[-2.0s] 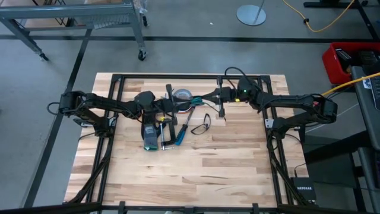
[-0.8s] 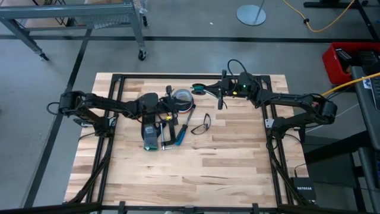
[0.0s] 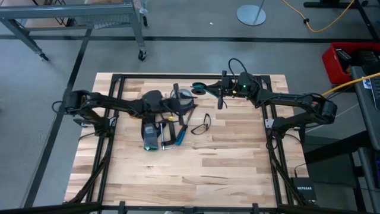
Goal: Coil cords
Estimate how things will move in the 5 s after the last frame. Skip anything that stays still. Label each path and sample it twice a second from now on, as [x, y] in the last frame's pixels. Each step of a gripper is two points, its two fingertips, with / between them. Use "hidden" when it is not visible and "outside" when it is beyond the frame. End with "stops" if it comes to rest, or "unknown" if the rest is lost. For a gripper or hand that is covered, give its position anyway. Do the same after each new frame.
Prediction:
black wire spool: [199, 89] [199, 86] [198, 91] [198, 92] [197, 94] [198, 92] [199, 91] [204, 84] [209, 77] [209, 79] [214, 75]
green wire: [201, 89] [202, 87] [201, 92] [201, 93] [201, 94] [201, 92] [202, 90] [204, 83] [208, 78] [209, 80] [206, 78]
robot's left gripper: [198, 99]/[199, 105] [207, 93]/[208, 98] [207, 92]/[207, 97] [207, 92]/[207, 97] [208, 95]/[207, 97] [209, 94]/[209, 94] [203, 84]/[203, 84] [196, 79]/[196, 79] [204, 94]/[204, 94] [206, 81]/[206, 81] [186, 77]/[186, 77]
robot's right gripper: [204, 87]/[204, 87] [204, 87]/[204, 87] [203, 91]/[203, 91] [202, 93]/[202, 93] [201, 95]/[201, 95] [202, 93]/[202, 93] [203, 93]/[203, 93] [210, 84]/[210, 84] [216, 76]/[216, 76] [216, 80]/[216, 80] [220, 78]/[220, 78]

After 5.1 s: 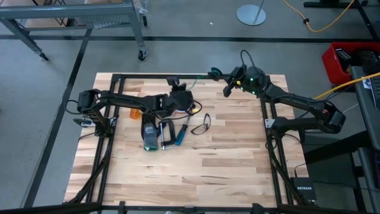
black wire spool: [216, 74] [217, 67] [216, 68] [215, 68] [215, 75] [219, 72] [223, 70] [221, 73] [220, 77] [219, 86] [219, 82]
green wire: [205, 78] [211, 83] [214, 81] [216, 80] [214, 80] [215, 86] [216, 92] [214, 86] [209, 80] [201, 76] [198, 81]
robot's left gripper: [185, 83]/[185, 83] [211, 103]/[211, 103] [216, 100]/[216, 101] [216, 103]/[216, 103] [201, 72]/[201, 72] [167, 65]/[167, 65] [189, 95]/[189, 95] [208, 88]/[208, 88] [199, 71]/[199, 71] [184, 56]/[184, 56] [155, 52]/[155, 52]
robot's right gripper: [221, 75]/[221, 75] [223, 69]/[223, 69] [224, 67]/[224, 67] [220, 69]/[220, 69] [220, 78]/[220, 78] [229, 75]/[229, 75] [235, 68]/[235, 68] [226, 75]/[226, 75] [226, 78]/[226, 78] [226, 86]/[226, 86] [223, 91]/[223, 91]

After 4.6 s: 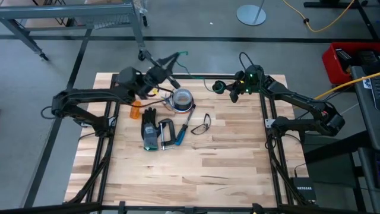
black wire spool: [219, 87] [218, 81] [218, 74] [220, 65] [224, 56] [221, 61] [222, 73] [226, 82] [227, 88] [225, 93] [223, 97]
green wire: [199, 75] [198, 82] [196, 90] [198, 95] [206, 96] [219, 97] [221, 93] [221, 91] [217, 84] [201, 75] [183, 77]
robot's left gripper: [179, 53]/[179, 53] [153, 58]/[153, 58] [154, 87]/[154, 87] [166, 100]/[166, 100] [184, 109]/[184, 109] [207, 111]/[207, 111] [216, 98]/[216, 98] [216, 91]/[216, 91] [214, 76]/[214, 76] [194, 41]/[194, 41] [154, 34]/[154, 34]
robot's right gripper: [225, 88]/[225, 88] [222, 90]/[222, 90] [218, 79]/[218, 79] [224, 66]/[224, 66] [227, 57]/[227, 57] [226, 63]/[226, 63] [228, 75]/[228, 75] [232, 84]/[232, 84] [234, 88]/[234, 88] [233, 93]/[233, 93] [228, 97]/[228, 97]

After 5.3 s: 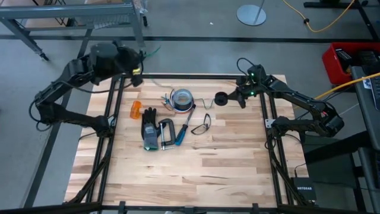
black wire spool: [221, 99] [218, 93] [227, 83] [236, 73] [242, 78] [240, 87] [241, 83] [240, 85] [234, 91] [224, 95] [218, 97]
green wire: [173, 89] [183, 107] [192, 106] [201, 106] [208, 111] [213, 118] [214, 113] [214, 112] [213, 112] [211, 113] [209, 114]
robot's left gripper: [143, 57]/[143, 57] [146, 81]/[146, 81] [150, 95]/[150, 95] [164, 111]/[164, 111] [179, 114]/[179, 114] [190, 117]/[190, 117] [193, 117]/[193, 121] [199, 104]/[199, 109] [207, 93]/[207, 98] [207, 97]/[207, 102] [207, 97]/[207, 102]
robot's right gripper: [226, 98]/[226, 98] [223, 92]/[223, 92] [228, 85]/[228, 85] [240, 73]/[240, 73] [246, 78]/[246, 78] [245, 87]/[245, 87] [245, 83]/[245, 83] [246, 82]/[246, 82] [238, 91]/[238, 91] [228, 92]/[228, 92] [222, 97]/[222, 97]

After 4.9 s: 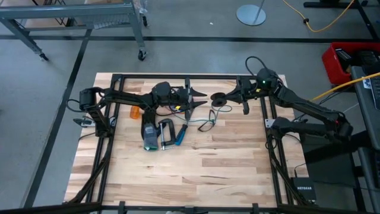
black wire spool: [218, 100] [218, 86] [220, 82] [234, 72] [247, 67] [255, 66] [237, 71] [219, 78] [216, 81] stops
green wire: [210, 115] [208, 109] [208, 109] [212, 98] [219, 93] [227, 97] [222, 103] [217, 109] [215, 110] stops
robot's left gripper: [207, 96]/[207, 101] [207, 99]/[207, 104] [207, 98]/[208, 103] [208, 97]/[208, 102] [208, 98]/[208, 103] [207, 100]/[207, 105] [207, 100]/[207, 106] [210, 98]/[211, 103] [219, 93]/[220, 98] [217, 93]/[219, 98] [216, 91]/[217, 95]
robot's right gripper: [223, 98]/[223, 98] [223, 84]/[223, 84] [224, 81]/[224, 81] [228, 74]/[228, 74] [254, 67]/[254, 67] [254, 68]/[254, 68] [235, 72]/[235, 72] [222, 79]/[222, 79] [218, 82]/[218, 82] stops

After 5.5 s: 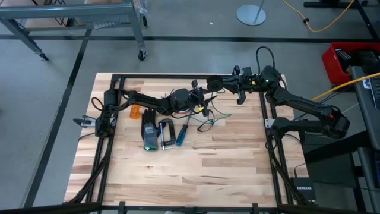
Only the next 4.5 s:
black wire spool: [215, 83] [216, 80] [218, 81] [218, 80] [218, 81] [223, 81] [221, 80] [220, 80] [219, 79] [216, 78]
green wire: [214, 110] [214, 109] [214, 109] [214, 109] [213, 109] [211, 106] stops
robot's left gripper: [215, 91]/[217, 95] [215, 92]/[217, 97] [213, 91]/[216, 96] [213, 94]/[215, 98] [212, 95]/[212, 95] [203, 90]/[203, 90] [199, 80]/[199, 80] [207, 78]/[207, 78] [211, 82]/[211, 82] [214, 81]/[214, 81]
robot's right gripper: [219, 82]/[219, 82] [220, 80]/[220, 80] [222, 80]/[222, 80] [222, 80]/[222, 80] [222, 80]/[222, 80] [228, 81]/[228, 81] [232, 88]/[232, 88] [232, 86]/[232, 86] [224, 80]/[224, 80] [221, 80]/[221, 80]

